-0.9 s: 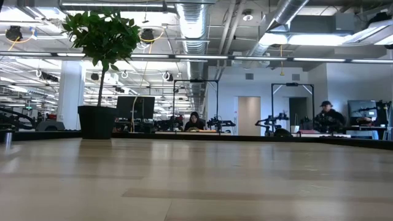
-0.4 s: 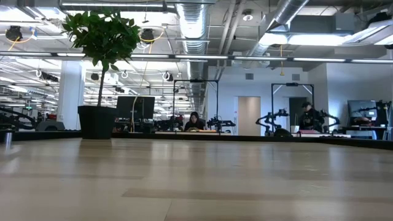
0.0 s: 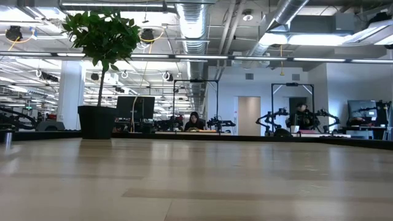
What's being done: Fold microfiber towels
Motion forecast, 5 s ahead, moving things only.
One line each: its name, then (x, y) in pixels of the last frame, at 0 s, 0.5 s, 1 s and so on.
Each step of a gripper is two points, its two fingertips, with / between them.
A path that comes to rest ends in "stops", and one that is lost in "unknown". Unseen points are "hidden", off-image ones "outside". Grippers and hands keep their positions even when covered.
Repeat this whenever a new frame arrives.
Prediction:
robot's left gripper: outside outside outside outside outside outside (86, 18)/(86, 18) (87, 38)/(87, 38) stops
robot's right gripper: outside outside outside outside outside outside (336, 6)/(335, 7) (339, 6)/(338, 7) (339, 10)/(337, 11) stops

